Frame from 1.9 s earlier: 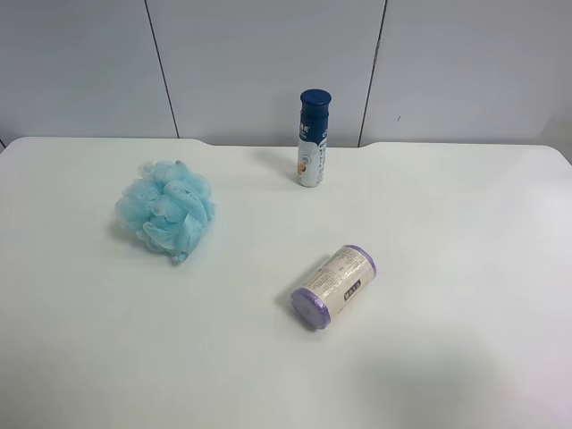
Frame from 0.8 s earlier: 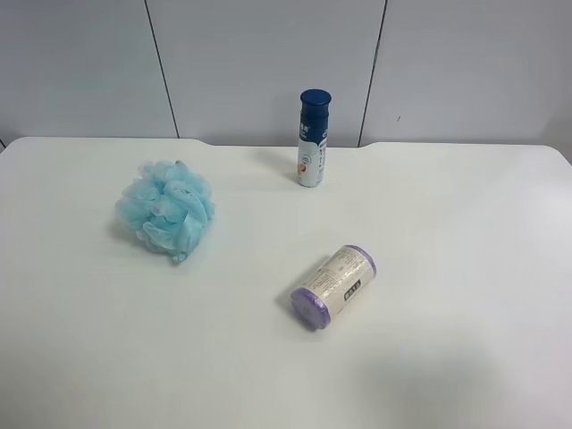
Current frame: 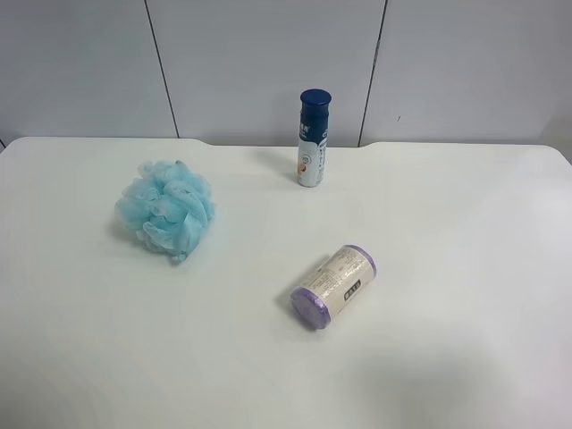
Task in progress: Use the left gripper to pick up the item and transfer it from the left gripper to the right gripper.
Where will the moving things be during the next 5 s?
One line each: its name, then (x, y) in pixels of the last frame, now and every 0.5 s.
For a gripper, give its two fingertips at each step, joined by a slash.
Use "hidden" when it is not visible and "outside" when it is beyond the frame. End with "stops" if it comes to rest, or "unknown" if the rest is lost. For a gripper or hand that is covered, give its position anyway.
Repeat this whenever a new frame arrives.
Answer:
light blue bath pouf: (166, 209) (166, 209) (166, 209) (167, 214) (170, 216) (179, 188) (213, 139) (252, 116) (299, 131) (348, 156) (346, 153)
left gripper: outside (88, 163)/(7, 150) (162, 161)/(96, 146) (178, 193)/(120, 178) (181, 207)/(146, 197) (175, 174)/(168, 170) (200, 117)/(192, 120) (230, 87)/(222, 94) (276, 100)/(267, 107) (326, 127)/(316, 132) (326, 125)/(316, 130)

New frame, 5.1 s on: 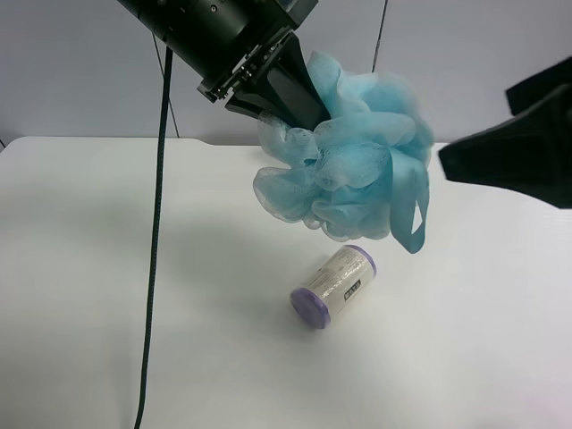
light blue bath pouf: (346, 152) (333, 155) (339, 147) (336, 149) (333, 146) (331, 145) (331, 145) (331, 145) (330, 145) (330, 145) (361, 156)
left gripper: (326, 124)/(316, 130) (331, 129)/(320, 133) (342, 119)/(331, 124) (385, 97)/(292, 121) (304, 82)/(241, 109) (208, 59)/(166, 96) outside outside outside outside outside
right gripper: (442, 164)/(508, 98) (307, 201)/(350, 146) (324, 189)/(333, 170) (324, 184)/(331, 169) (323, 184)/(330, 169) (323, 184)/(330, 169) (323, 184)/(330, 169) (323, 184)/(330, 169) (323, 184)/(330, 169) (323, 184)/(330, 169) (349, 188)/(356, 174)

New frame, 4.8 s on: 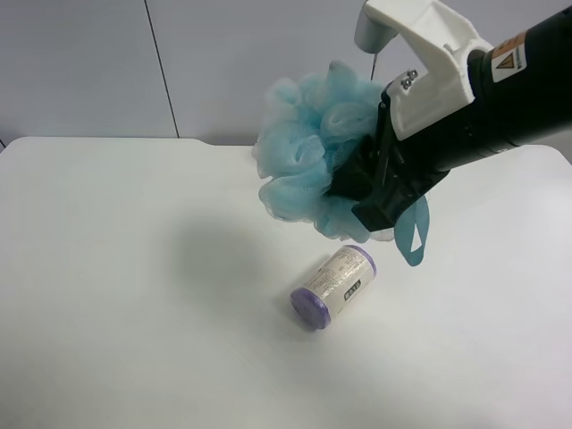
light blue bath pouf: (333, 155) (419, 159) (447, 179) (434, 199) (425, 213) (432, 218) (437, 220) stops
right gripper: (325, 193)/(333, 178) (401, 178)/(405, 167) (424, 186)/(424, 176) (411, 207)/(408, 198) (403, 232)/(400, 207) (425, 212)/(427, 175) (505, 197)/(503, 170) (554, 190)/(549, 170) outside outside outside

